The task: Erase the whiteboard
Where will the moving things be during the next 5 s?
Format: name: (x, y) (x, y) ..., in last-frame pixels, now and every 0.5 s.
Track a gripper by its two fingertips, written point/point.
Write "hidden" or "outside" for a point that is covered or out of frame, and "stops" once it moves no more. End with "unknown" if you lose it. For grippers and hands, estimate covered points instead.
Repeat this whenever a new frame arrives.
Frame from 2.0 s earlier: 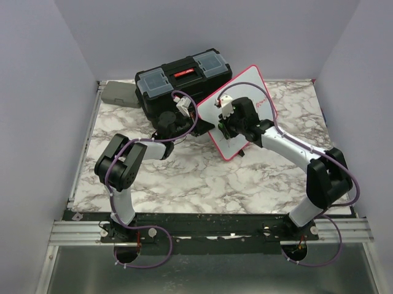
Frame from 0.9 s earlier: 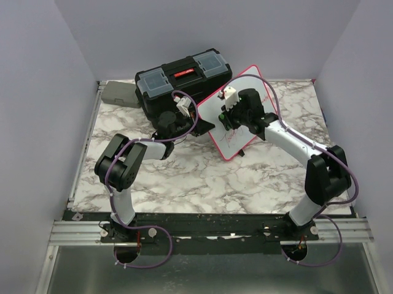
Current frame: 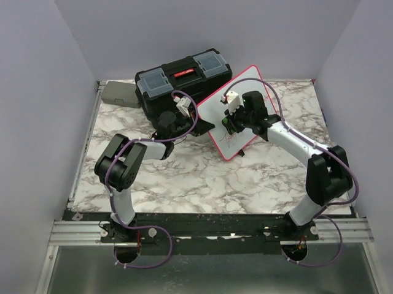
green and black eraser: (227, 124) (230, 118) (228, 122) (228, 122) (223, 113) (227, 107) (223, 123) (221, 112) (222, 106) (227, 98) (224, 101)
robot's right gripper: (227, 125)/(228, 124) (233, 115)/(234, 115) (228, 122)/(229, 122) (230, 113)/(231, 112) (221, 108)/(222, 108) (229, 110)/(230, 109) (227, 122)/(228, 121) (225, 107)/(226, 106) (224, 106)/(225, 105) (218, 103)/(219, 102) (218, 103)/(219, 103)

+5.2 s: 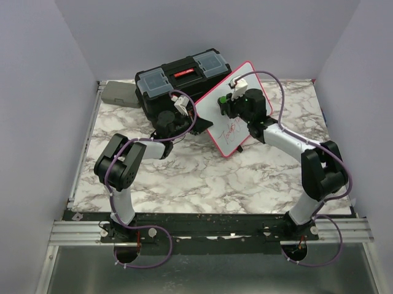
green and black eraser: (223, 103) (226, 117) (231, 124) (232, 122) (232, 122) (231, 125) (225, 141) (226, 146) (224, 143) (226, 148) (230, 155)
robot's right gripper: (222, 105)/(223, 104) (223, 135)/(224, 134) (235, 121)/(236, 120) (231, 124)/(232, 124) (238, 118)/(239, 117) (230, 126)/(231, 126) (225, 137)/(226, 136) (228, 152)/(229, 151) (222, 134)/(222, 132) (226, 142)/(227, 140) (229, 151)/(229, 150)

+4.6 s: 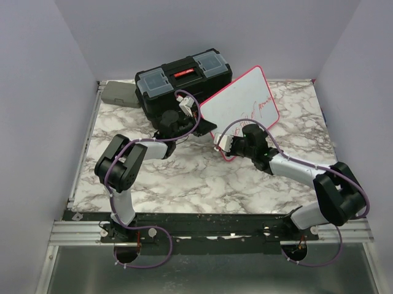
green and black eraser: (226, 149) (230, 156) (235, 140) (230, 136) (226, 138) (226, 141) (230, 141) (233, 142) (233, 139) (230, 139) (231, 133)
robot's right gripper: (227, 142)/(227, 141) (229, 151)/(230, 150) (236, 139)/(236, 137) (226, 137)/(226, 136) (227, 135)/(228, 134) (225, 144)/(225, 143) (232, 134)/(233, 133) (232, 148)/(232, 147) (234, 137)/(235, 136) (226, 143)/(227, 142) (234, 131)/(235, 130)

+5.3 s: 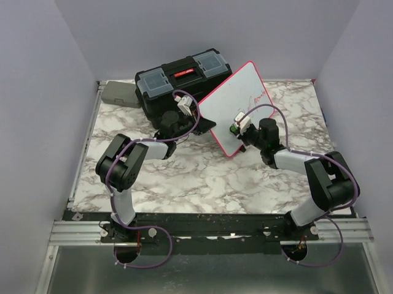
green and black eraser: (235, 130) (230, 131) (231, 133) (233, 139) (235, 136) (235, 137) (234, 140) (234, 139) (235, 136) (237, 132) (236, 129)
robot's right gripper: (234, 131)/(235, 129) (230, 131)/(231, 130) (233, 132)/(234, 131) (234, 140)/(234, 139) (237, 136)/(238, 135) (241, 135)/(242, 134) (238, 137)/(238, 136) (244, 132)/(245, 131) (237, 136)/(237, 135) (240, 132)/(240, 131) (235, 130)/(236, 129)

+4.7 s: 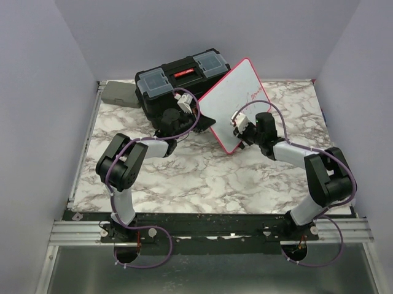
robot's right gripper: (238, 133)/(239, 132) (233, 128)/(234, 127) (234, 128)/(234, 127) (233, 132)/(234, 130) (233, 132)/(234, 131) (234, 130)/(235, 129) (236, 125)/(237, 124) (236, 135)/(237, 134) (238, 134)/(239, 133) (242, 124)/(243, 123) (242, 126)/(243, 124)

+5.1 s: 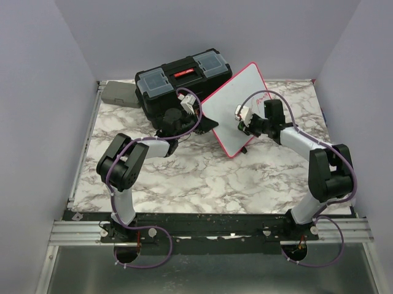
red-framed whiteboard: (239, 110) (239, 110) (239, 110) (239, 110) (239, 110) (239, 110) (240, 110) (241, 110) (246, 114) stops
green and black eraser: (243, 127) (243, 127) (243, 125) (240, 128) (242, 129) (243, 126) (243, 122) (241, 128) (246, 124) (249, 119) (247, 129)
robot's right gripper: (243, 128)/(243, 127) (242, 137)/(242, 136) (242, 125)/(243, 125) (238, 131)/(238, 130) (245, 129)/(246, 128) (243, 129)/(243, 128) (246, 121)/(247, 120) (241, 127)/(242, 126) (243, 129)/(244, 129) (247, 120)/(248, 119) (244, 128)/(244, 127)

